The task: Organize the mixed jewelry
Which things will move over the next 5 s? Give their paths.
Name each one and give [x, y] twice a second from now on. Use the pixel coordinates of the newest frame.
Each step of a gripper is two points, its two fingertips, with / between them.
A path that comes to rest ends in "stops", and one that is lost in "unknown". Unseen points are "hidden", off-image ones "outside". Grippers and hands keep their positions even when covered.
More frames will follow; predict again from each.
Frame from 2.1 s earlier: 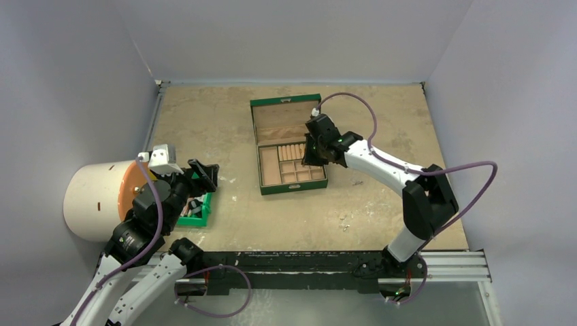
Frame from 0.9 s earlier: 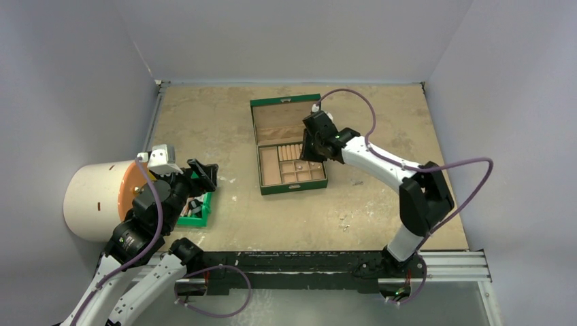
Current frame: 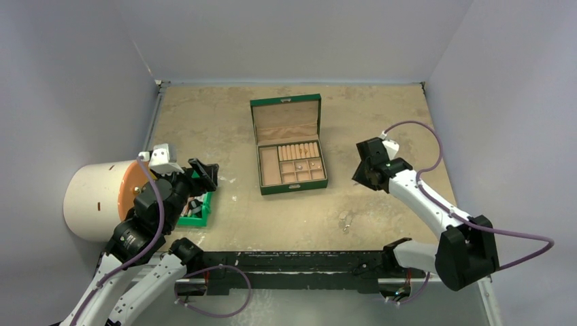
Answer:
small silver earring: [358, 183] [358, 183] [358, 183] [358, 183] [358, 183] [355, 175] hidden hidden hidden [300, 166] [300, 167]
robot's right gripper: [358, 178]/[366, 182] [358, 180]/[364, 184] [356, 180]/[361, 184] [357, 179]/[359, 181] [358, 180]/[358, 180] [359, 173]/[359, 173] [352, 165]/[352, 165] [323, 153]/[323, 153] [301, 157]/[301, 157] [301, 164]/[301, 164] [302, 164]/[302, 164]

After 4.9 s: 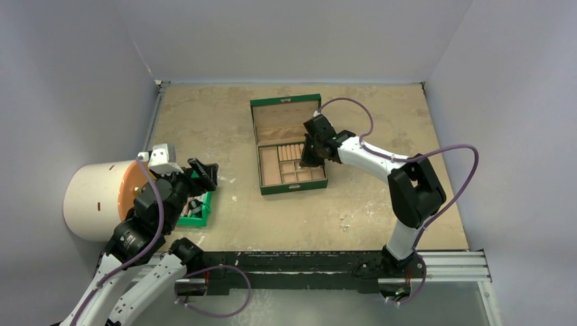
robot's right gripper: [301, 164]/[301, 164] [302, 164]/[305, 165] [317, 164]/[320, 165] [339, 192]/[342, 193] [346, 214]/[350, 215] [342, 214]/[346, 216] [341, 216]/[345, 218] [342, 217]/[342, 217] [340, 214]/[340, 214] [334, 189]/[334, 189] [323, 171]/[323, 171]

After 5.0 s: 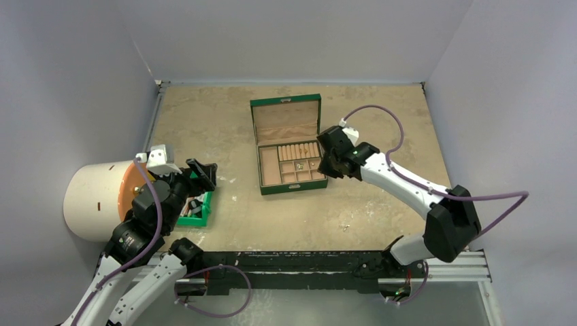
robot's right gripper: [322, 171]/[322, 171] [316, 172]/[316, 172] [313, 172]/[314, 172] [314, 169]/[316, 170] [333, 187]/[336, 188] [346, 217]/[348, 218] [344, 226]/[347, 227] [343, 228]/[345, 228] [343, 227]/[343, 227] [336, 196]/[336, 196] [324, 175]/[324, 175]

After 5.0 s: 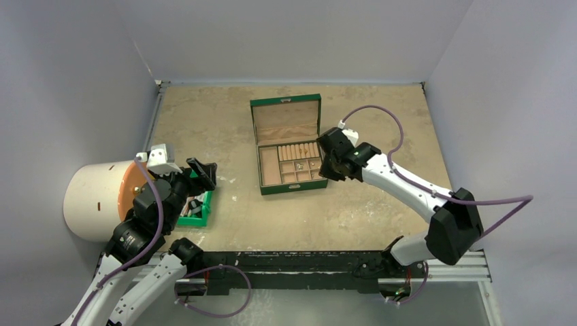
green jewelry box: [288, 144] [288, 144] [288, 144] [288, 144] [288, 144] [288, 144] [288, 144] [289, 145] [289, 146] [290, 151] [292, 161]
robot's right gripper: [324, 174]/[324, 174] [319, 174]/[319, 174] [315, 173]/[315, 173] [315, 172]/[317, 173] [325, 152]/[327, 152] [350, 117]/[350, 117] [336, 103]/[336, 103] [315, 99]/[315, 99] [309, 108]/[309, 108] [310, 111]/[310, 111] [312, 117]/[312, 117]

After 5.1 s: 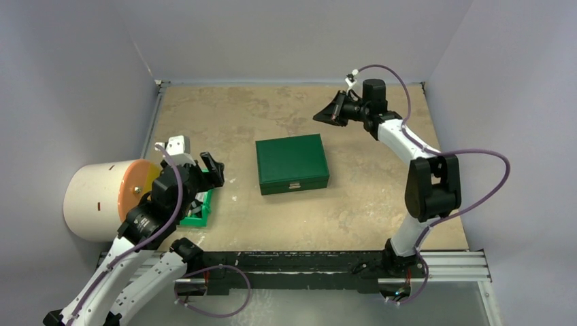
robot's left gripper: [198, 167]/[221, 164] [219, 157]/[240, 156] [257, 163]/[261, 162] [276, 170]/[276, 170] [279, 174]/[279, 174] [278, 174]/[279, 174] [278, 174]/[279, 174] [277, 174]/[280, 174] [264, 160]/[274, 159] [228, 141]/[253, 141] [191, 157]/[218, 155]
robot's right gripper: [314, 118]/[314, 118] [314, 128]/[314, 128] [307, 147]/[307, 147] [299, 155]/[299, 155] [297, 161]/[297, 161] [297, 172]/[297, 172] [298, 174]/[298, 174] [298, 174]/[298, 174] [303, 169]/[314, 167] [332, 145]/[361, 143] [361, 162]/[389, 163]

